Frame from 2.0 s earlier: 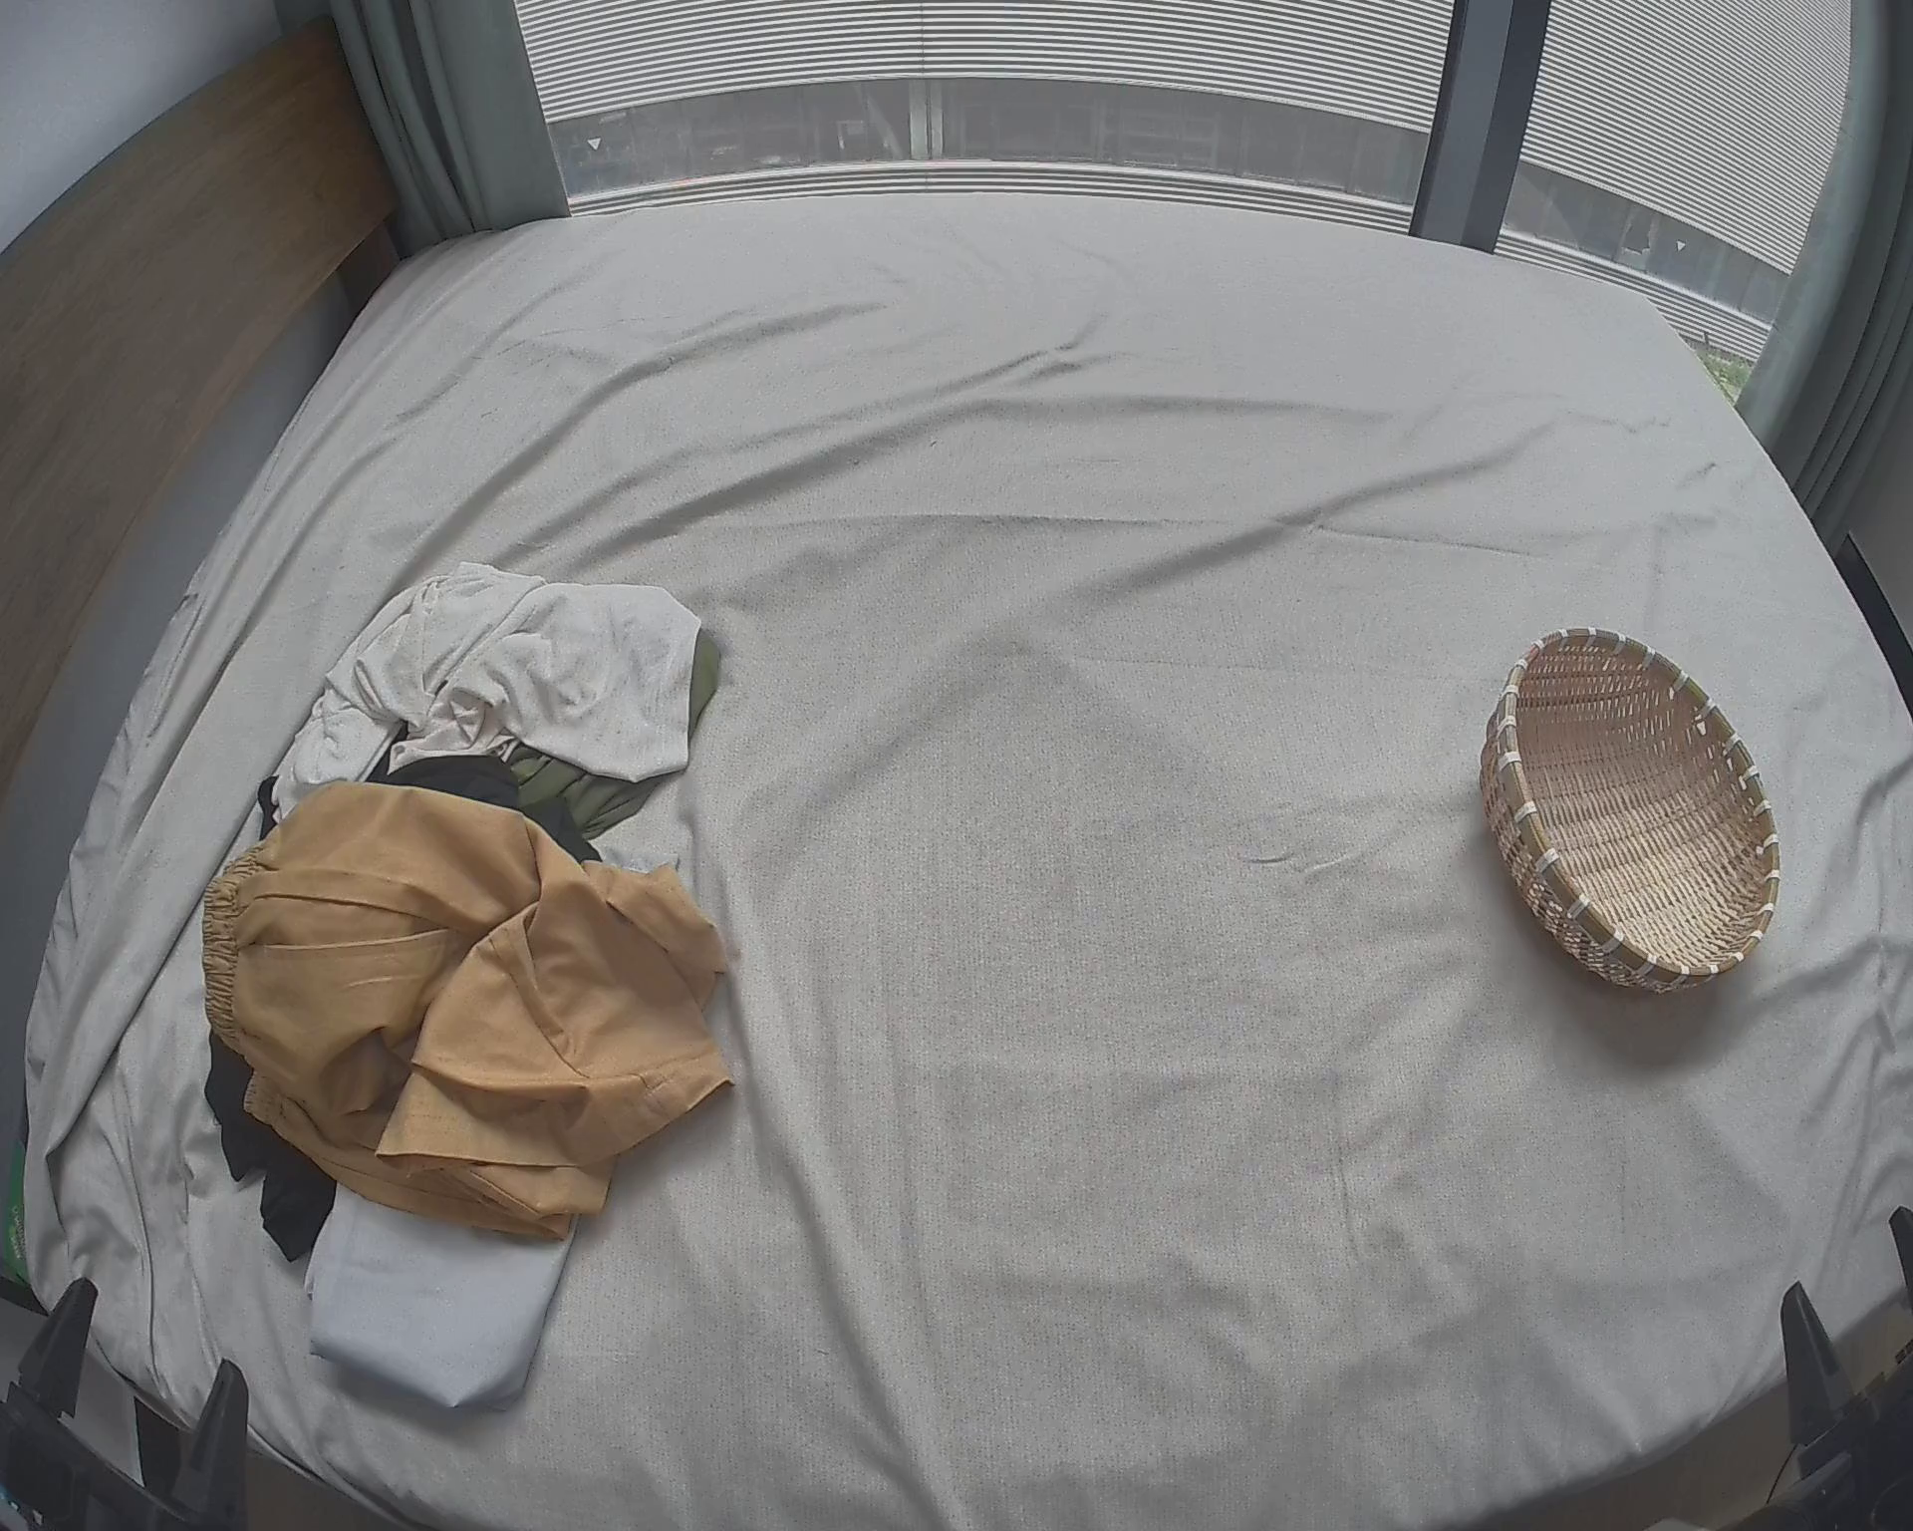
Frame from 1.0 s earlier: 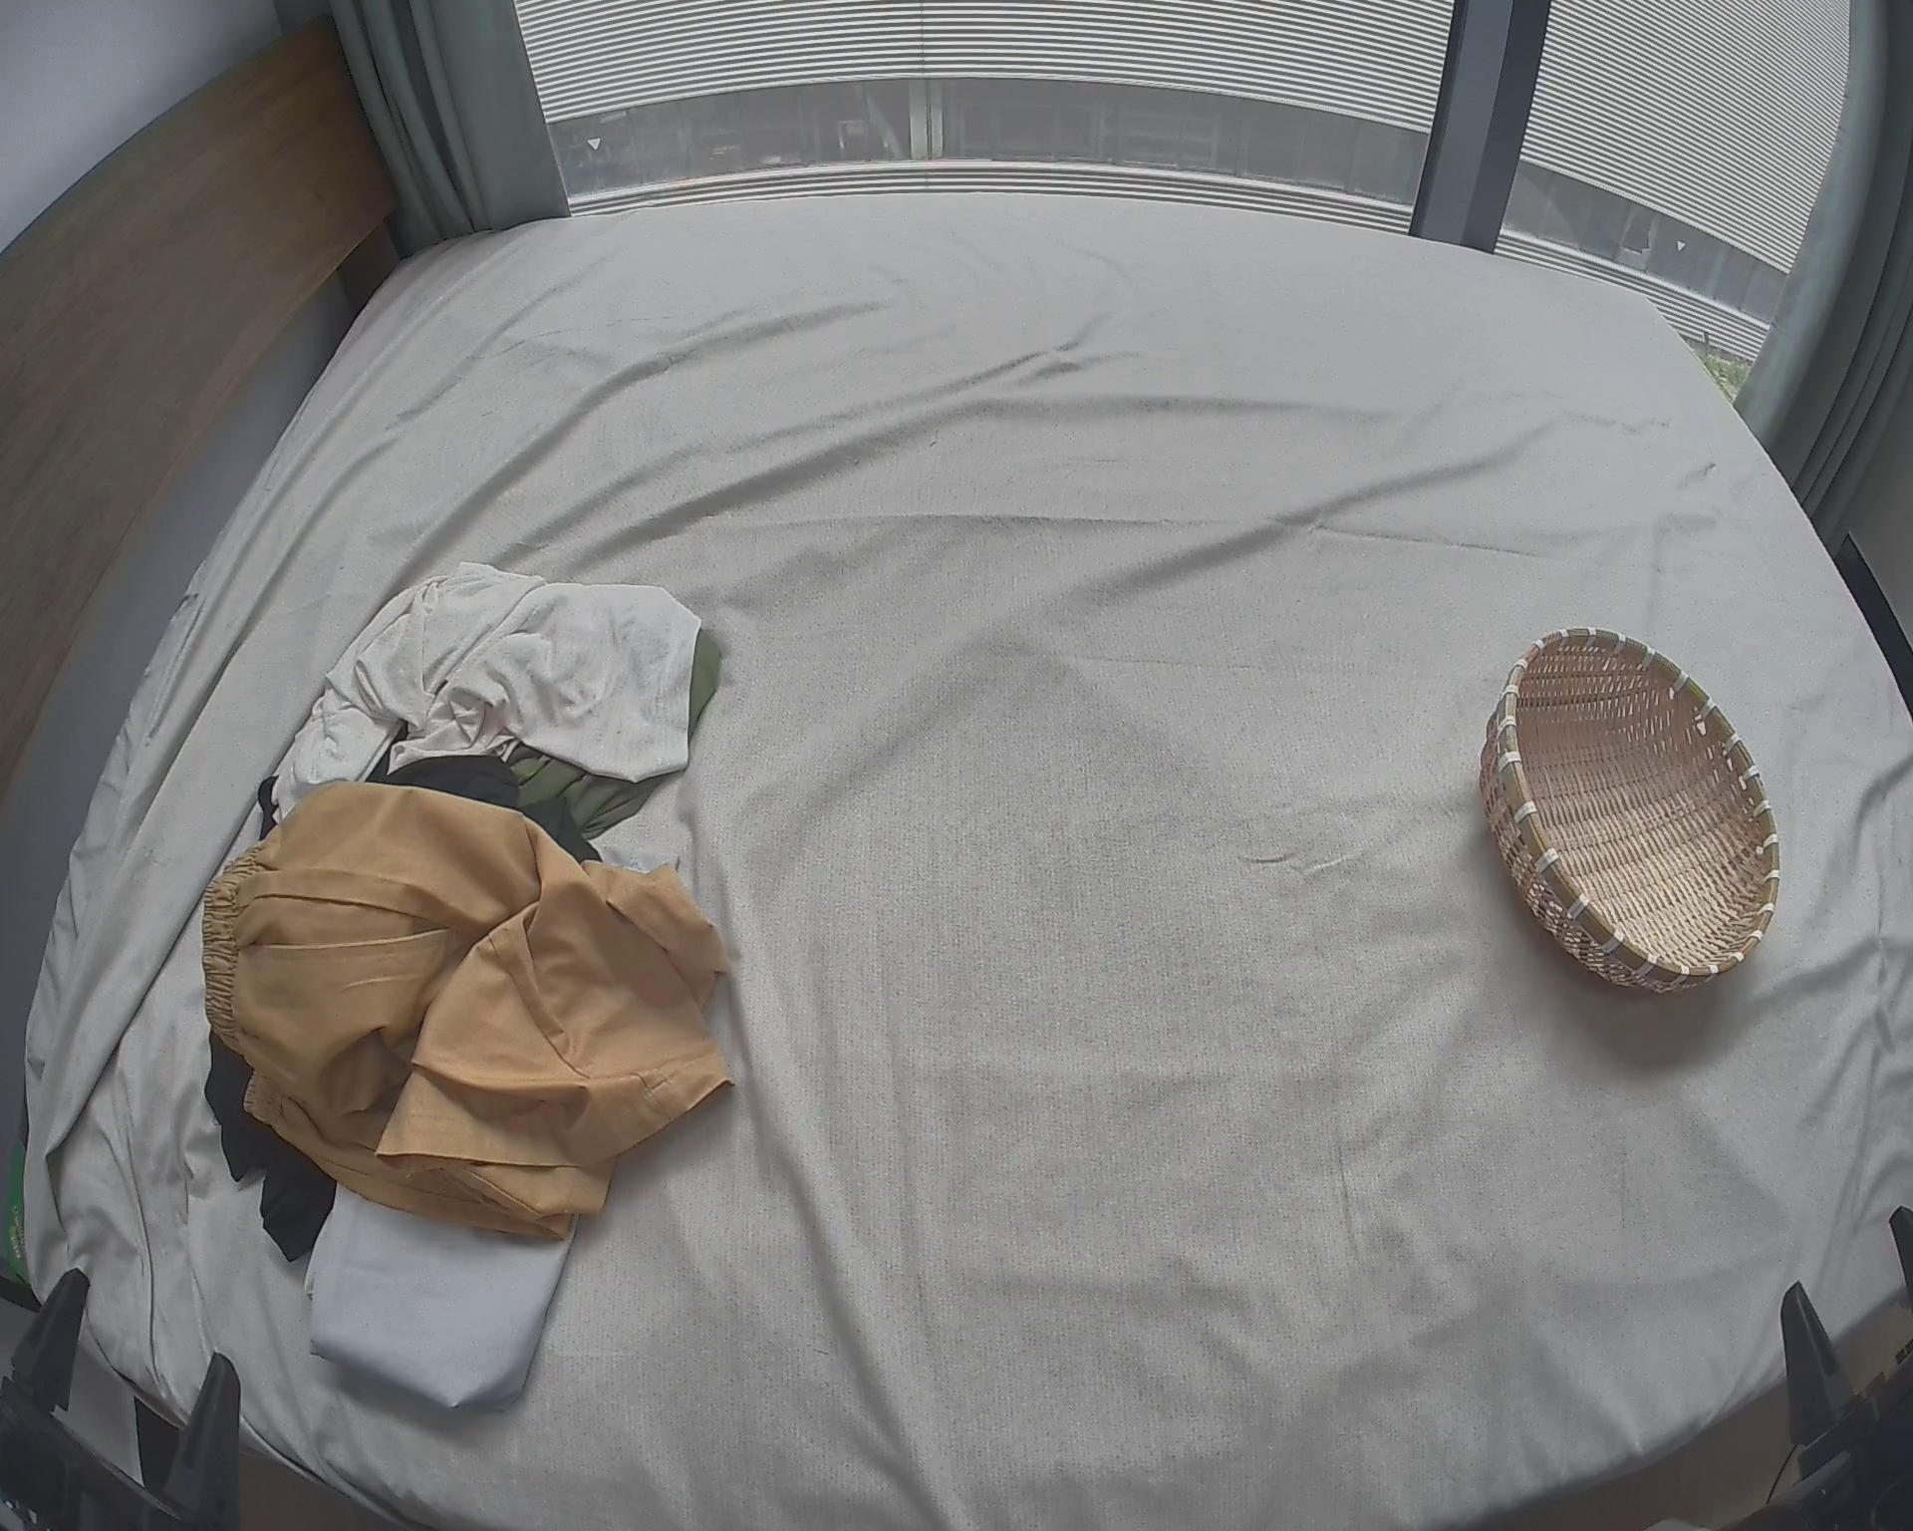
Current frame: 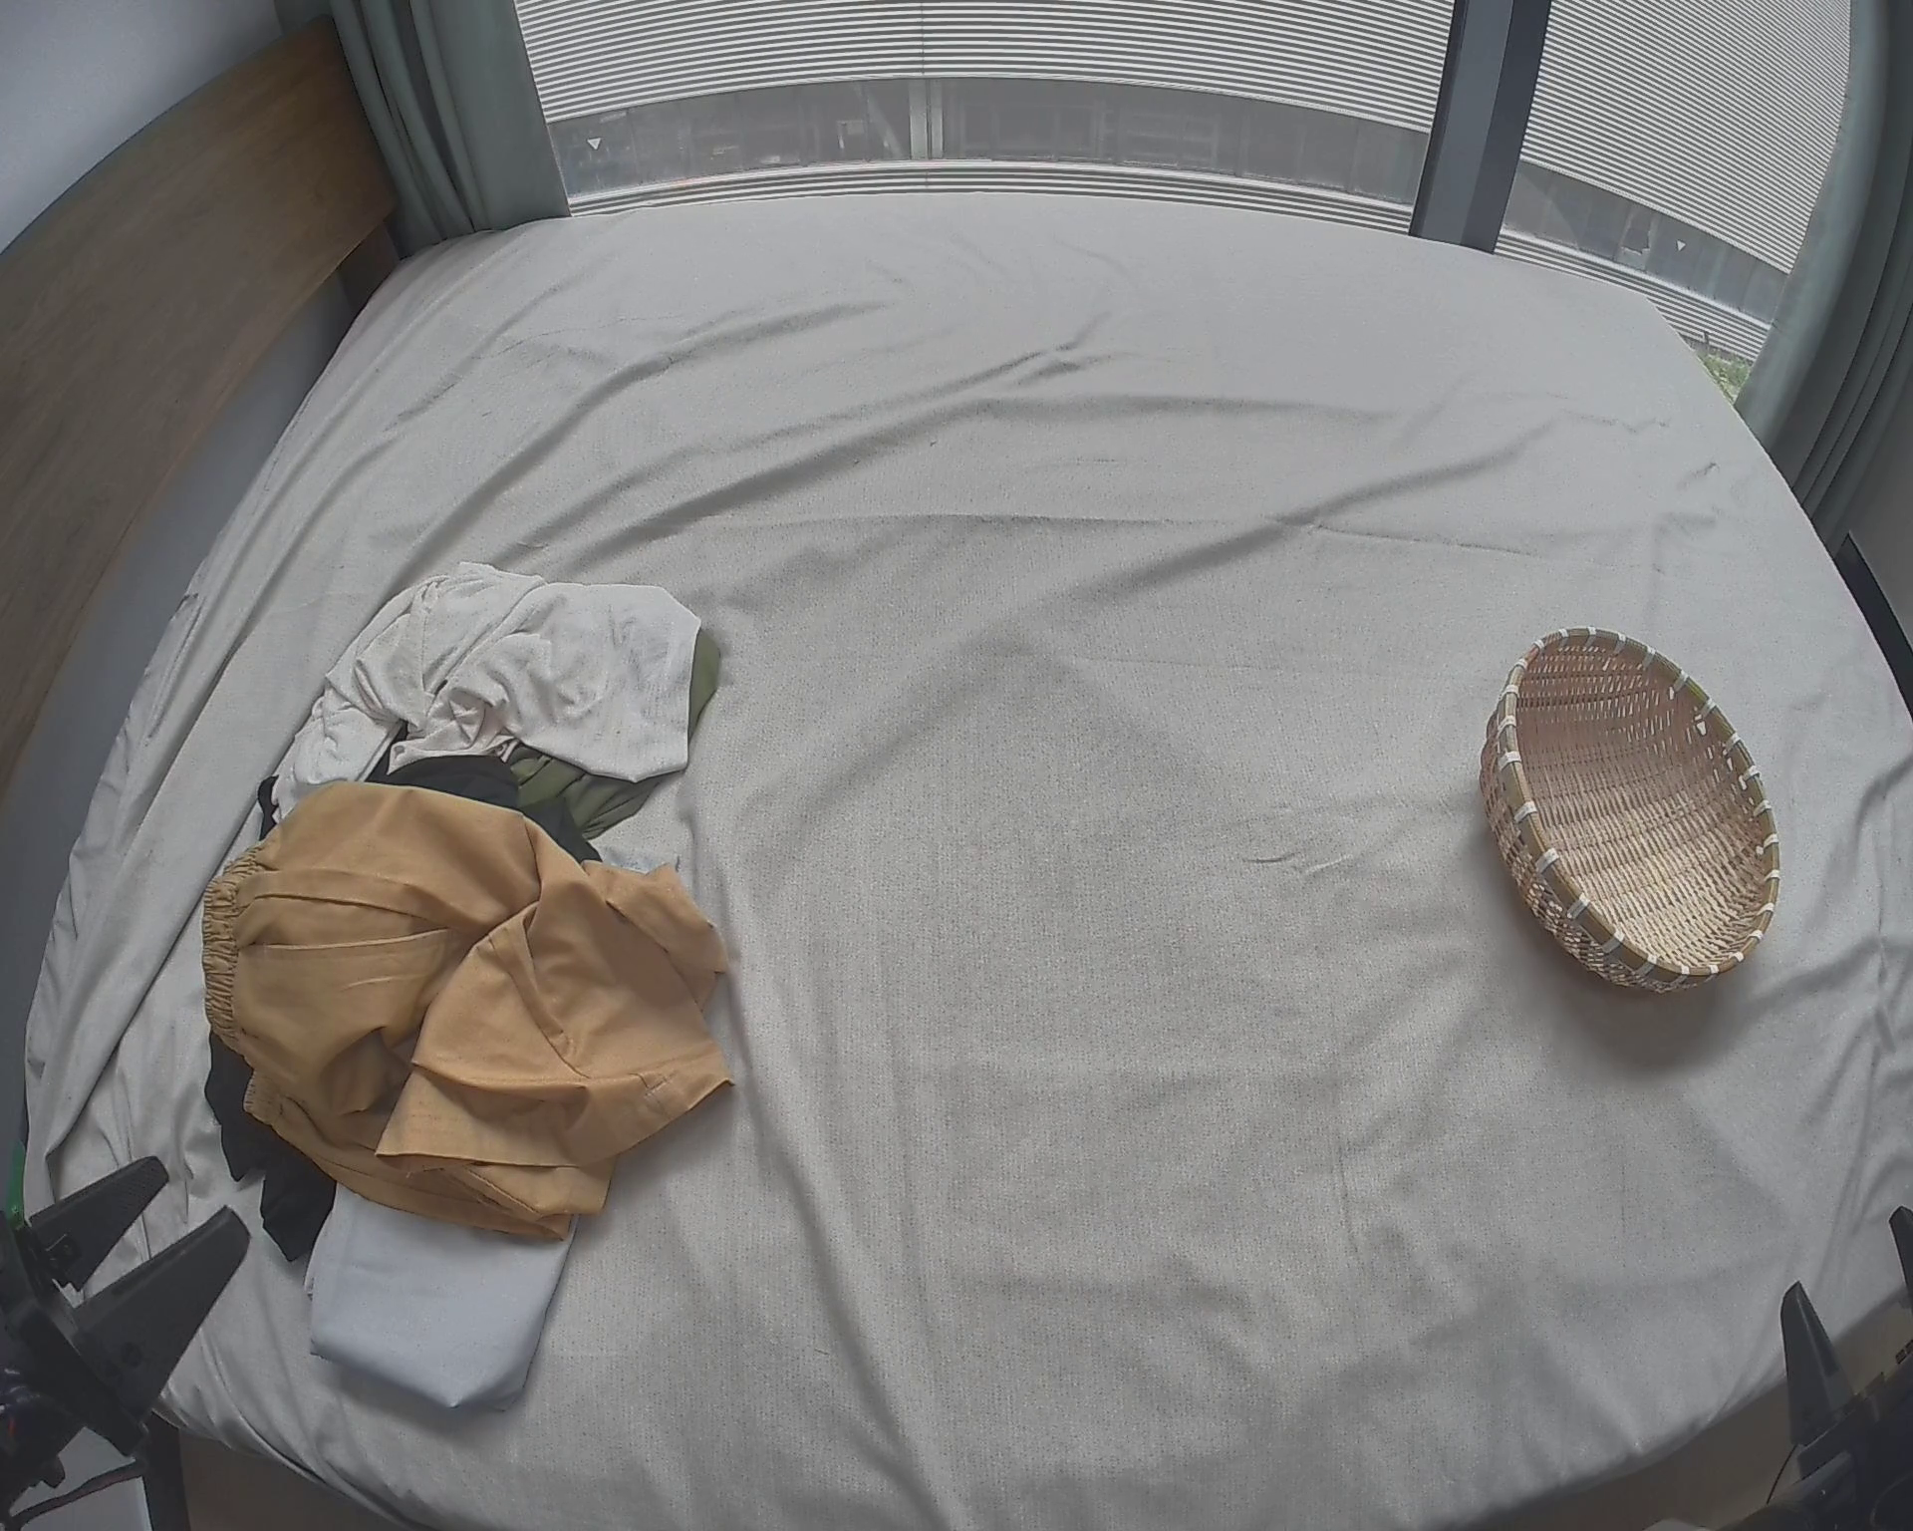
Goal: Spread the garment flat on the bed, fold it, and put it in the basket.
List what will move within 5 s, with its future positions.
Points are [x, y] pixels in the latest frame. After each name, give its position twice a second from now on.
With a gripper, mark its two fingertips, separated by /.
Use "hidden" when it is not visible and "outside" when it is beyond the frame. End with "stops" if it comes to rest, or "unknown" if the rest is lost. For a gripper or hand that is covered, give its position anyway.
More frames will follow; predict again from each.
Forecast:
tan drawstring shorts: [463, 1008] [463, 1008] [463, 1008] [463, 1008] [463, 1008] [463, 1008] [463, 1008] [464, 1006] [472, 1006] [501, 1013] [550, 1026]
robot's left gripper: [168, 1159]/[241, 1211] [294, 1096]/[381, 1085] [400, 1093]/[505, 1062] [447, 1152]/[556, 1122] [481, 1181]/[589, 1150] [500, 1184]/[608, 1152] [483, 1190]/[590, 1157] [500, 1156]/[605, 1122] [588, 1137]/[594, 1135] [668, 1150]/[674, 1147] [784, 1132]/[791, 1130]

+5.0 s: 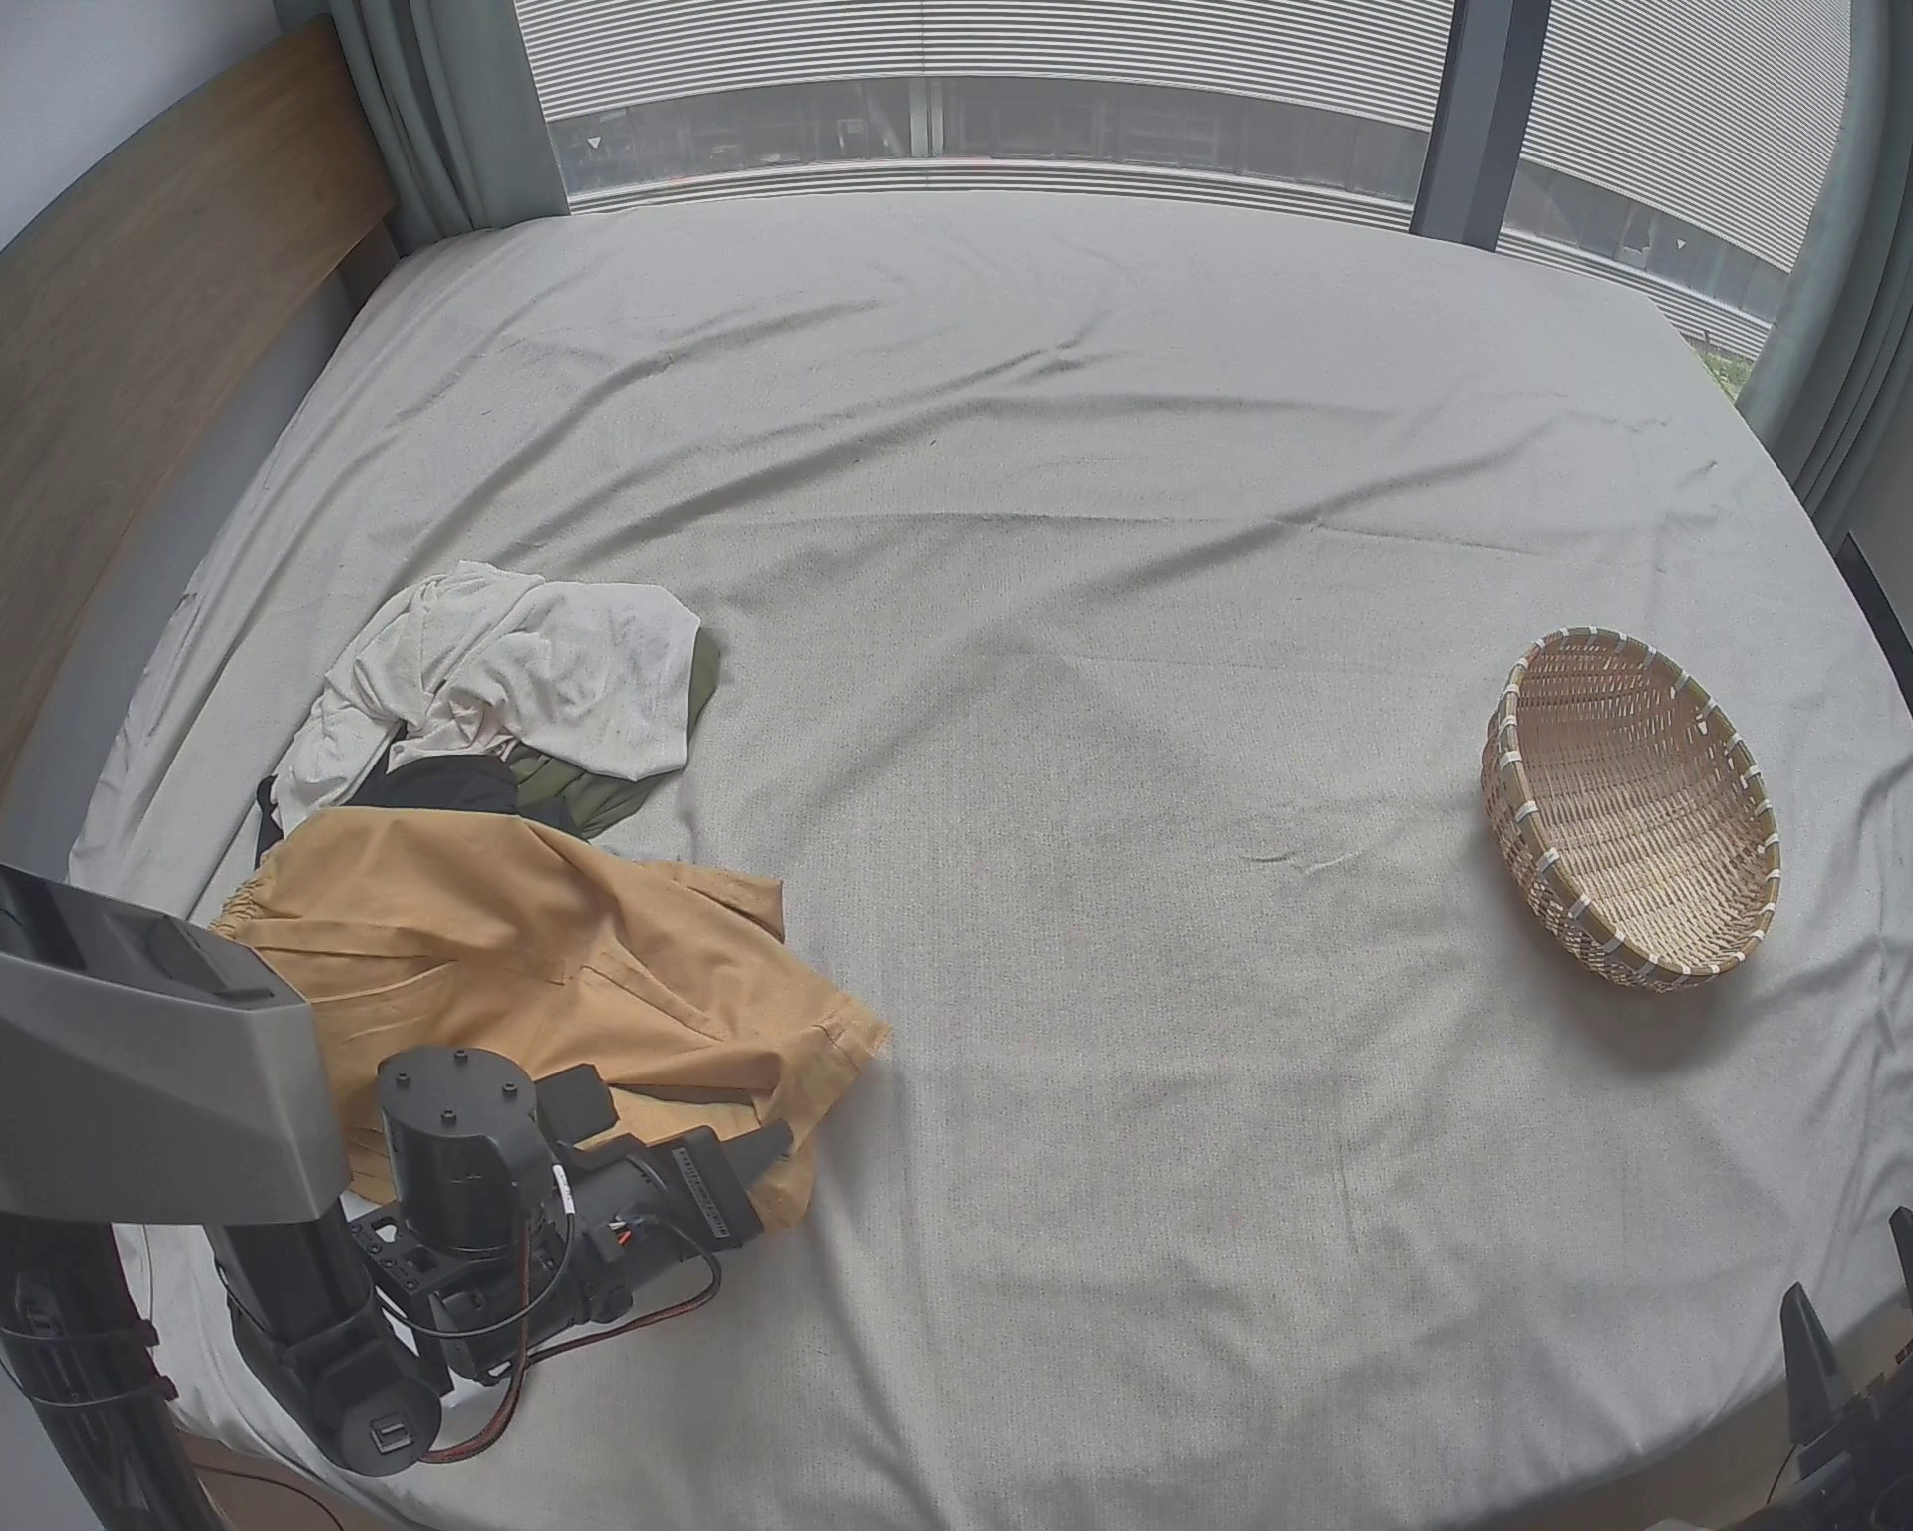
tan drawstring shorts: [550, 1026] [620, 1044] [691, 1062] [765, 1082] [861, 1094] [951, 1103] [989, 1118] [1010, 1127] [1013, 1151] stops
robot's left gripper: [784, 1132]/[791, 1130] [837, 1139]/[845, 1138] [984, 1147]/[992, 1146] [1124, 1154]/[1132, 1154] [1241, 1135]/[1249, 1135] [1351, 1129]/[1359, 1129] [1393, 1142]/[1401, 1142] [1412, 1133]/[1421, 1134] [1376, 1147]/[1467, 1152] [1286, 1237]/[1439, 1262] [1124, 1227]/[1297, 1252]

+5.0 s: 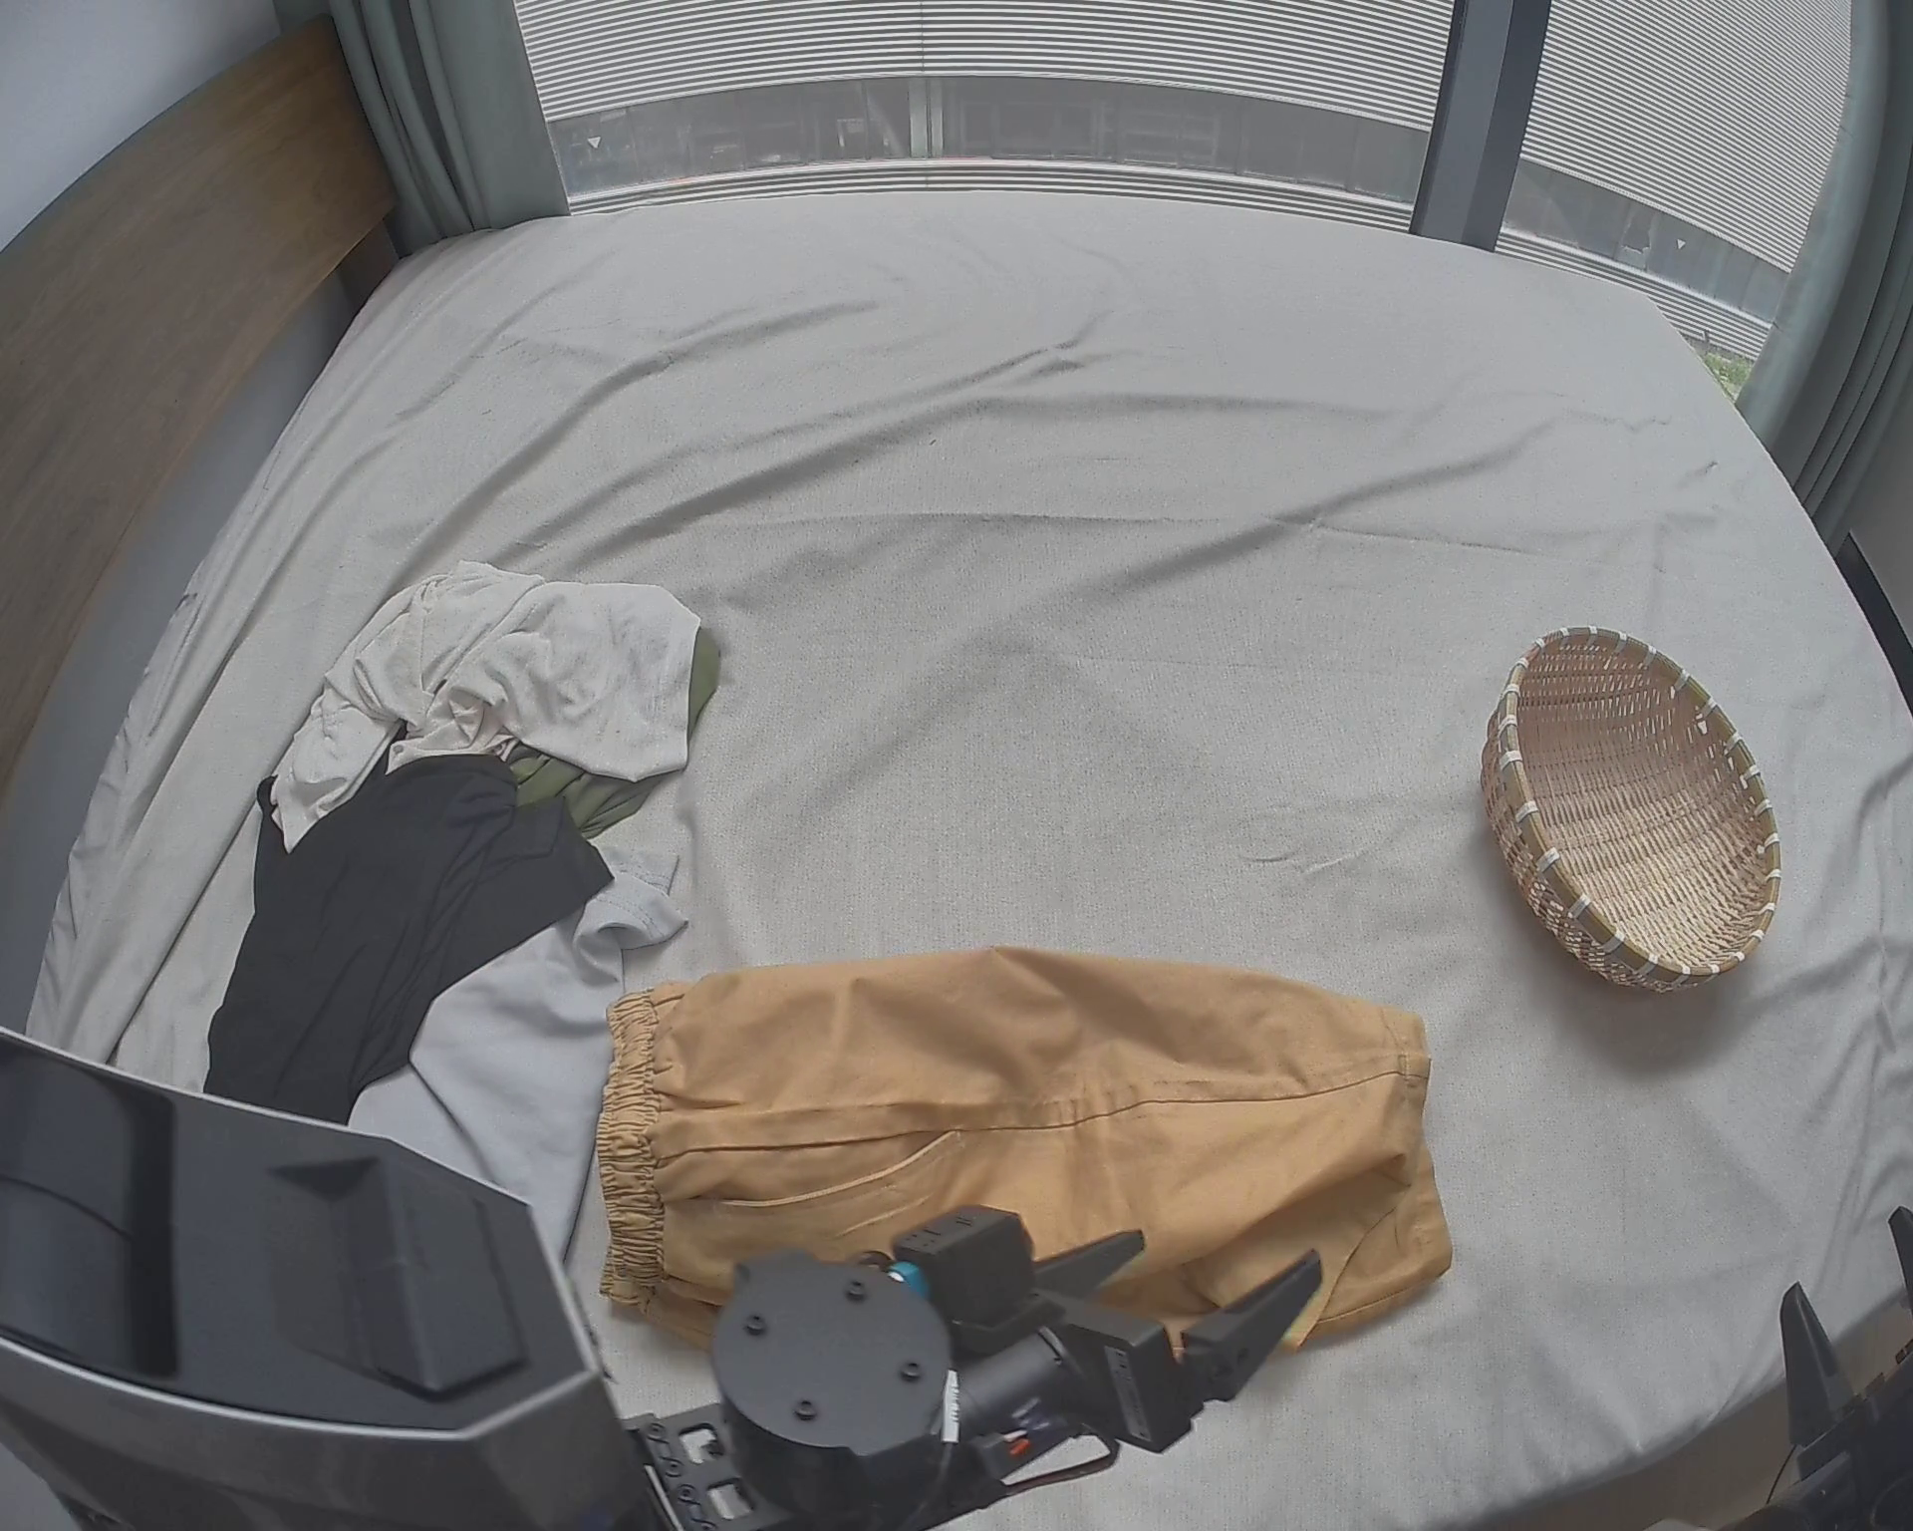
robot's left gripper: [1124, 1227]/[1297, 1252] [732, 1075]/[874, 1077] [528, 1045]/[632, 1039] [517, 1089]/[625, 1090] [543, 1133]/[656, 1142] [589, 1161]/[706, 1176] [629, 1176]/[747, 1195] [657, 1162]/[774, 1177] [709, 1163]/[716, 1164] [675, 1077]/[681, 1078] [657, 1033]/[664, 1033]
robot's right gripper: [1802, 1279]/[1901, 1207] [1802, 1279]/[1901, 1207] [1802, 1279]/[1901, 1207] [1802, 1279]/[1901, 1207] [1802, 1279]/[1901, 1207] [1802, 1279]/[1901, 1207] [1802, 1279]/[1901, 1207] [1802, 1279]/[1901, 1207] [1802, 1279]/[1901, 1207] [1801, 1280]/[1902, 1205] outside

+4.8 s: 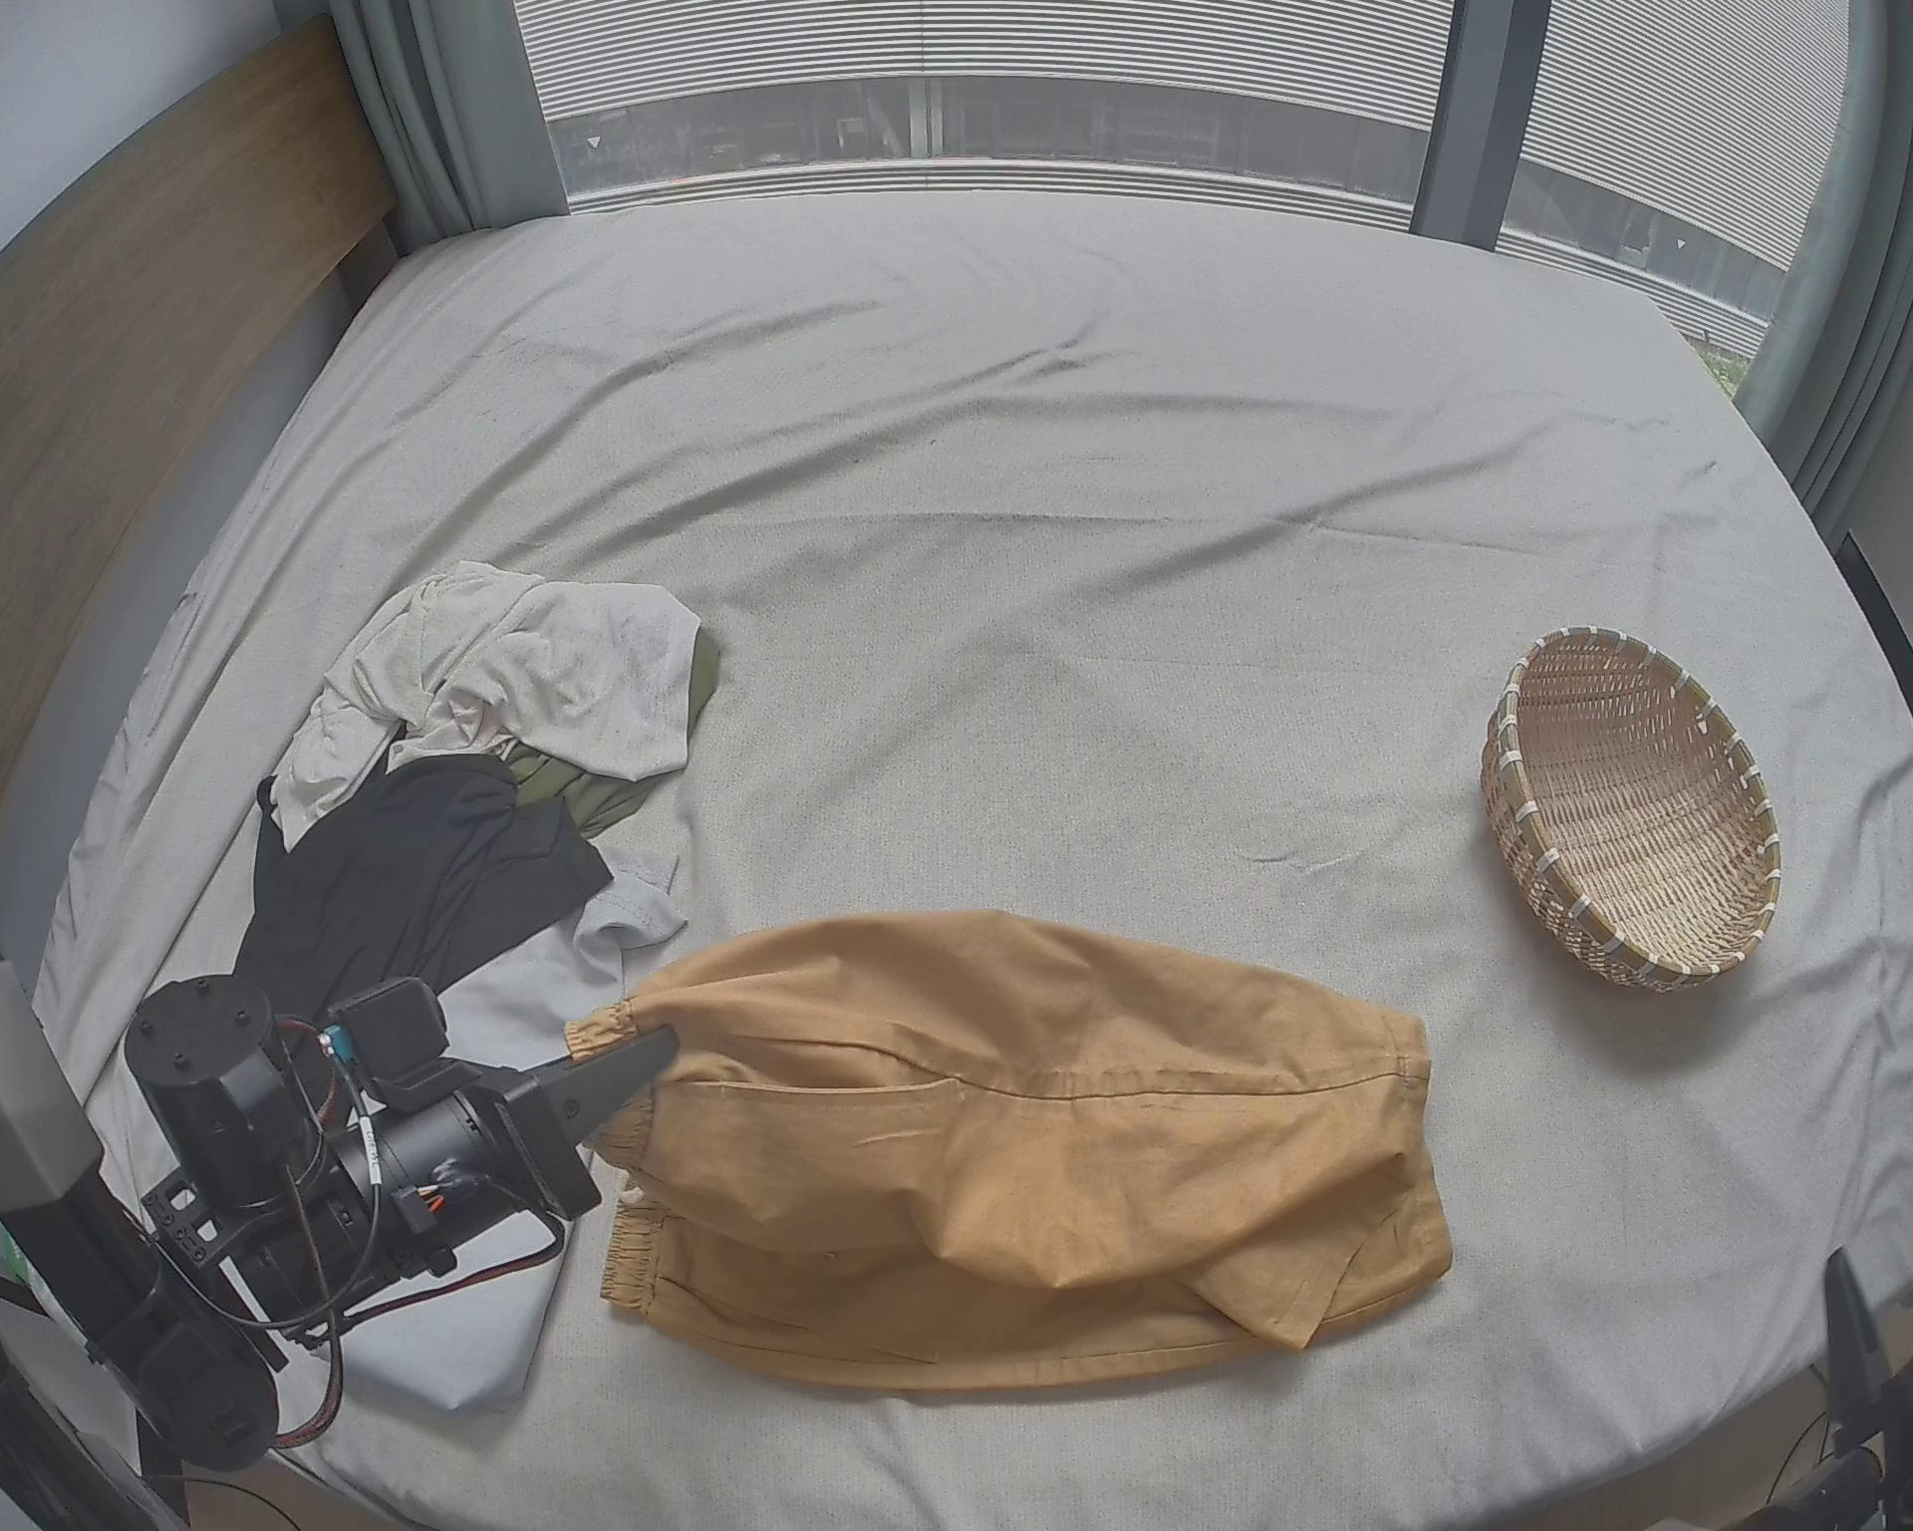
robot's right gripper: [1862, 1230]/outside [1861, 1103]/outside [1784, 990]/[1818, 921] [1584, 942]/[1648, 905] [1465, 1062]/[1540, 1036] [1410, 1113]/[1487, 1090] [1370, 1095]/[1443, 1082] [1327, 1112]/[1399, 1094] [1347, 1068]/[1415, 1048] [1366, 1044]/[1425, 1022] [1360, 1048]/[1417, 1023]

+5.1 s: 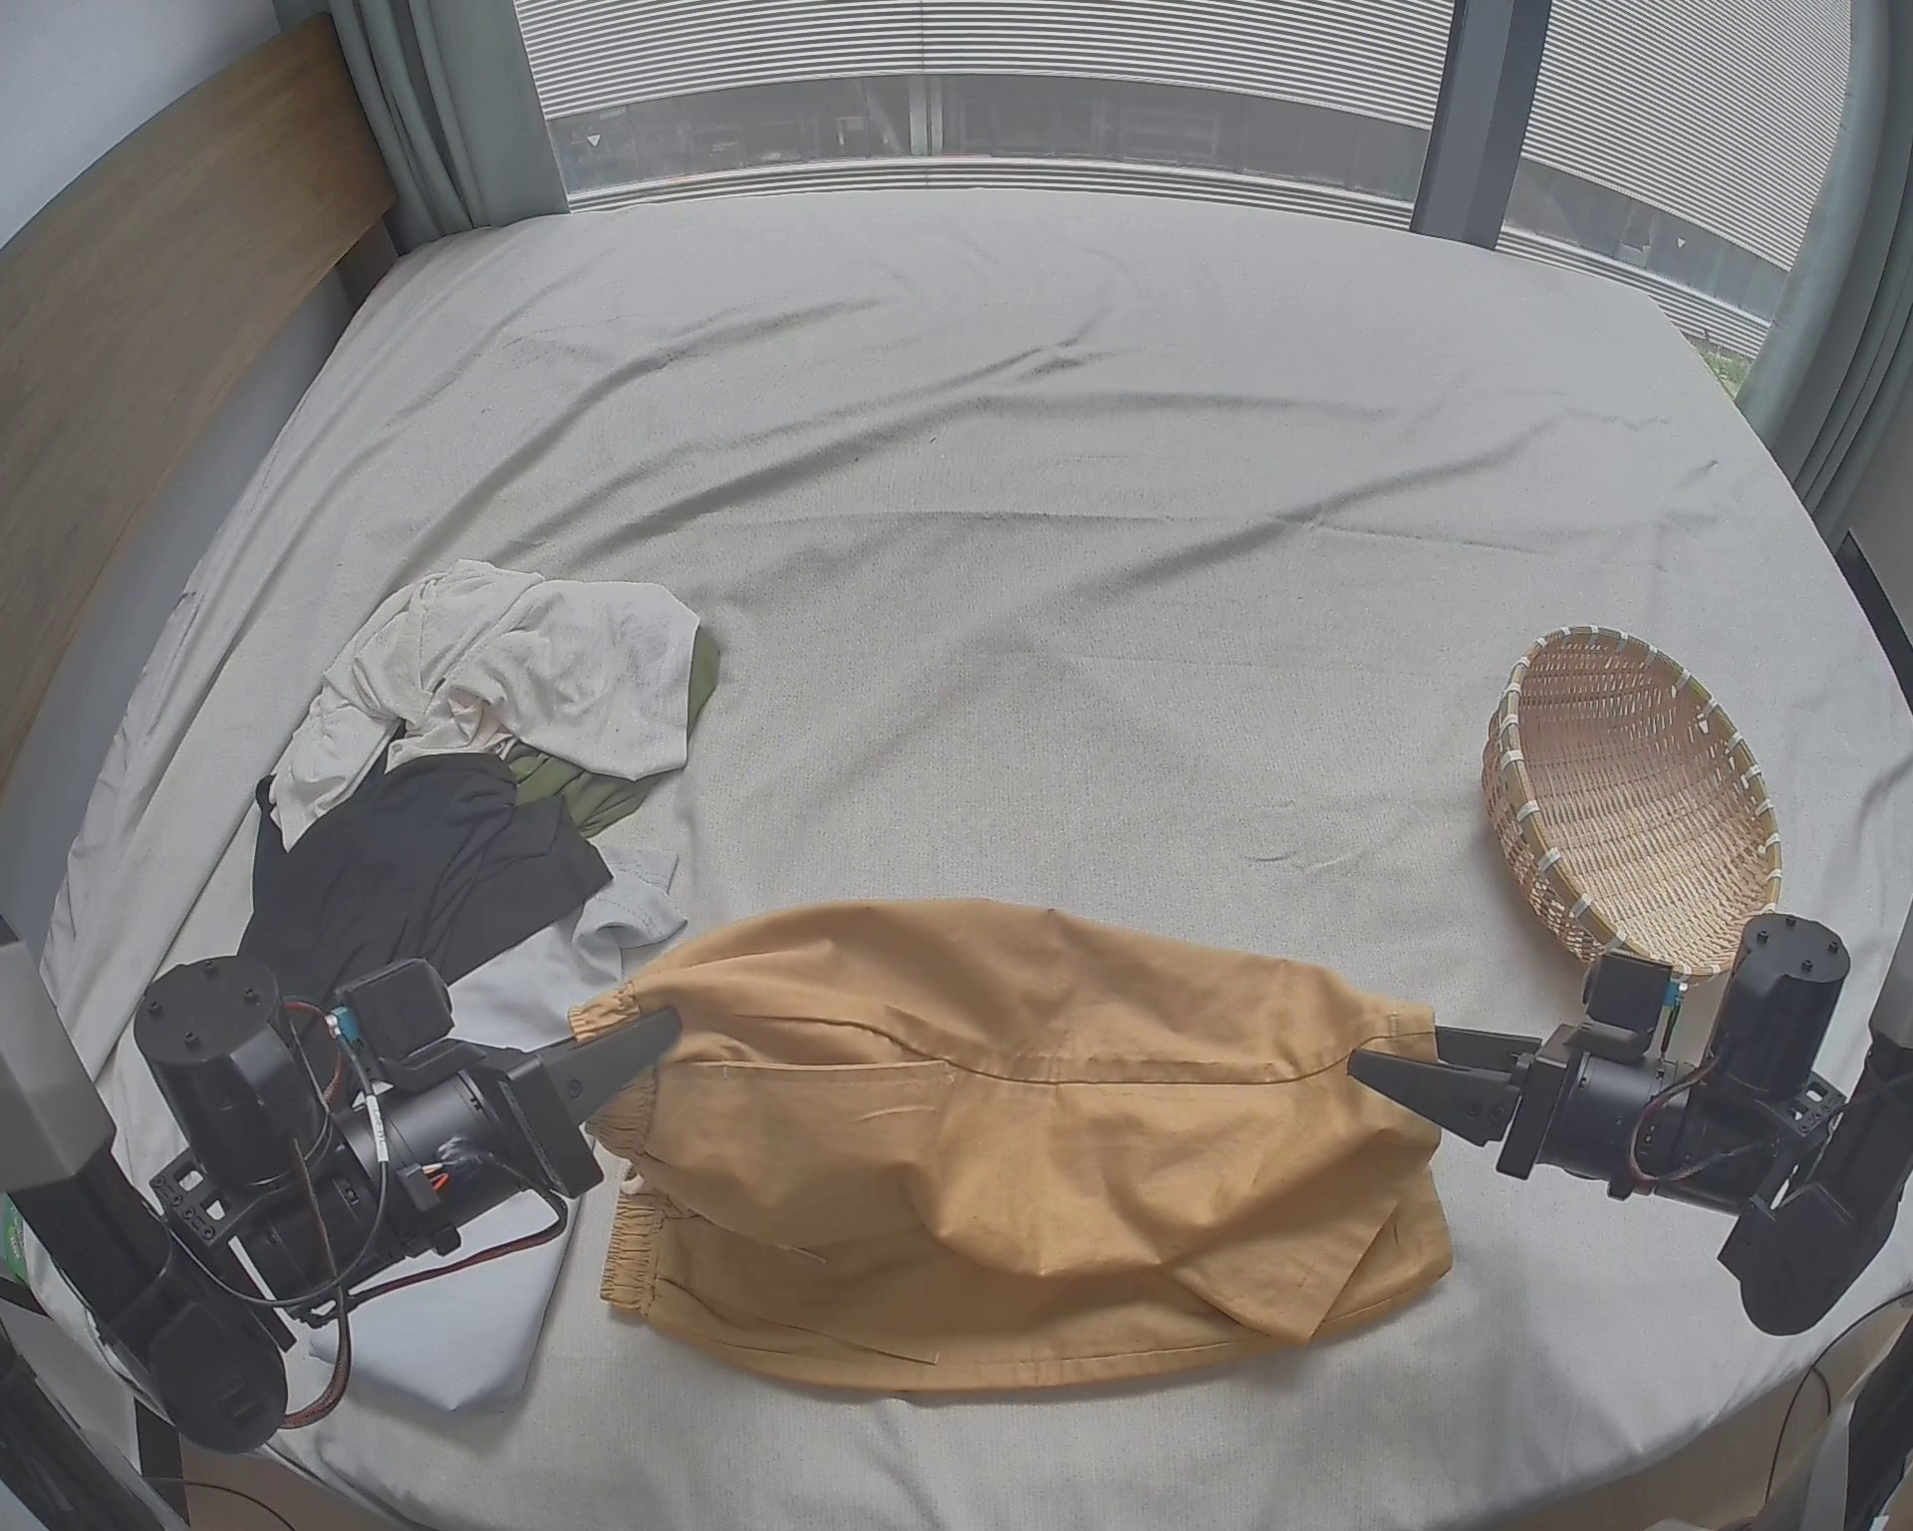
tan drawstring shorts: [1013, 1145] [1013, 1145] [1013, 1145] [1013, 1145] [1013, 1145] [1007, 1115] [1013, 1074] [1018, 1039] [1023, 1012] [1032, 980] [1037, 950]
robot's left gripper: [666, 1017]/[671, 1017] [666, 1017]/[672, 1018] [665, 1012]/[671, 1012] [667, 1012]/[673, 1012] [670, 1013]/[676, 1013] [663, 889]/[668, 889] [612, 767]/[616, 766] [595, 763]/[599, 761] [587, 748]/[592, 747] [569, 750]/[573, 749] [510, 757]/[512, 757]
robot's right gripper: [1358, 1051]/[1414, 1023] [1354, 1064]/[1414, 1045] [1319, 1052]/[1382, 1037] [1293, 1044]/[1357, 1030] [1320, 1034]/[1324, 1033] [1350, 998]/[1353, 997] [1417, 902]/[1419, 900] [1448, 846]/[1450, 844] [1493, 755]/[1493, 754] [1552, 643]/[1552, 644] [1609, 567]/[1609, 569]

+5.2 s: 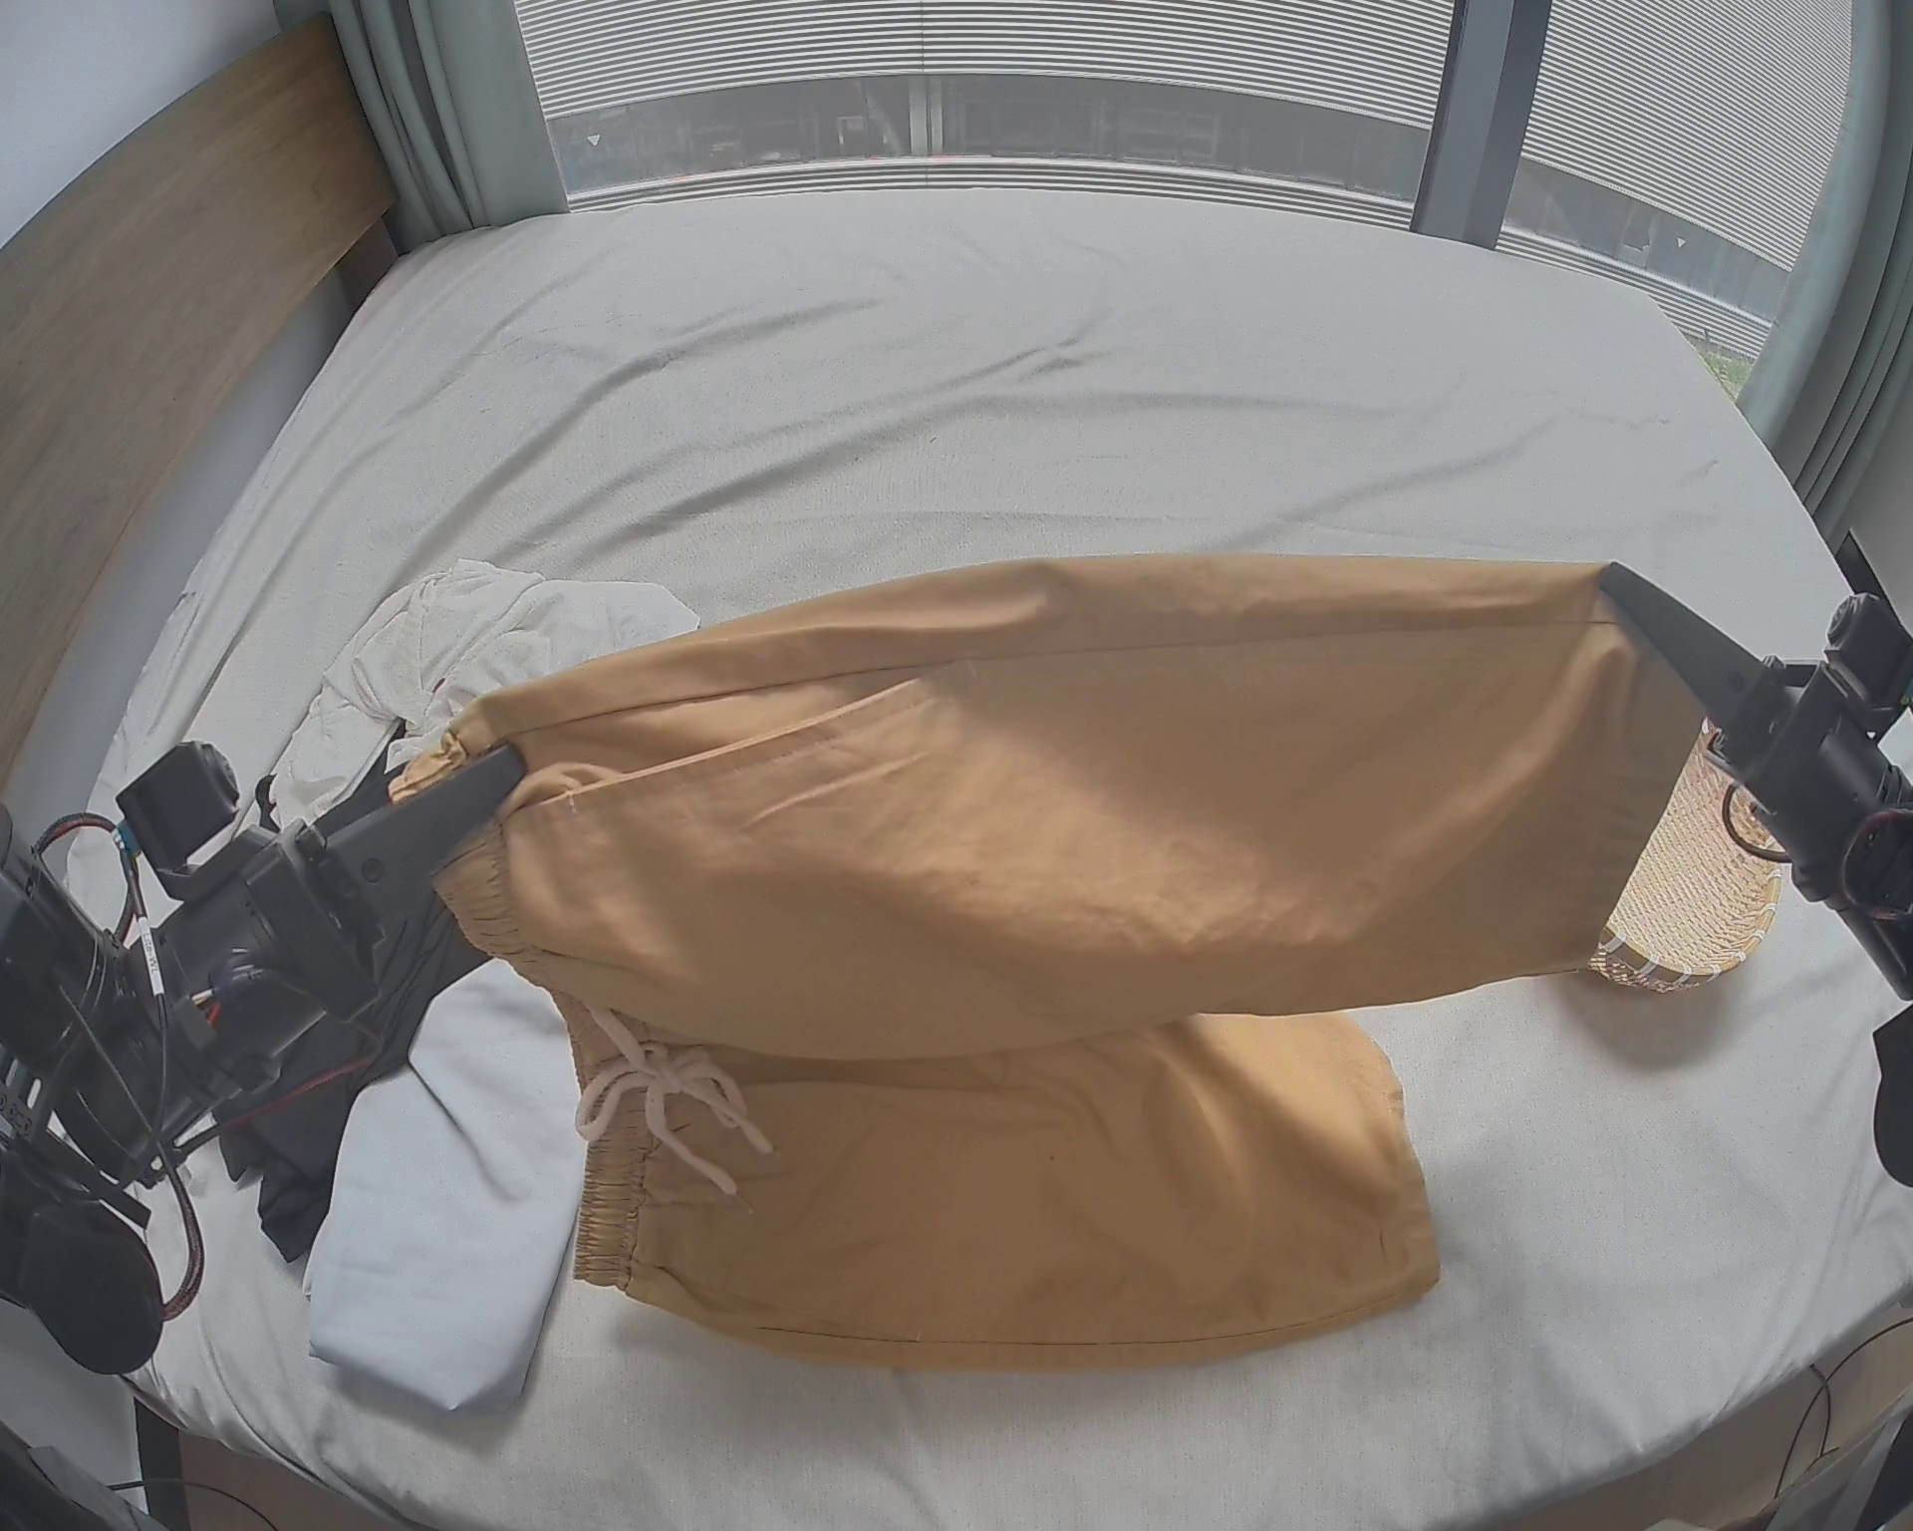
tan drawstring shorts: [1037, 939] [1035, 929] [1033, 920] [1031, 912] [1031, 912] [1017, 914] [1009, 920] [1010, 925] [1008, 928] [1007, 930] [989, 963]
robot's left gripper: [504, 755]/[507, 755] [477, 719]/[479, 719] [452, 706]/[454, 705] [450, 708]/[452, 707] [457, 701]/[459, 701] [499, 661]/[503, 659] [549, 647]/[553, 646] [585, 632]/[589, 630] [609, 624]/[613, 622] [619, 614]/[624, 612] [593, 650]/[664, 613]
robot's right gripper: [1622, 562]/[1621, 563] [1656, 530]/[1655, 531] [1678, 517]/[1677, 519] [1647, 558]/[1647, 559] [1637, 563]/[1637, 565] [1560, 537]/[1561, 539] [1492, 553]/[1493, 555] [1452, 550]/[1453, 551] [1429, 541]/[1430, 542] [1401, 543]/[1403, 544] [1382, 510]/[1416, 537]

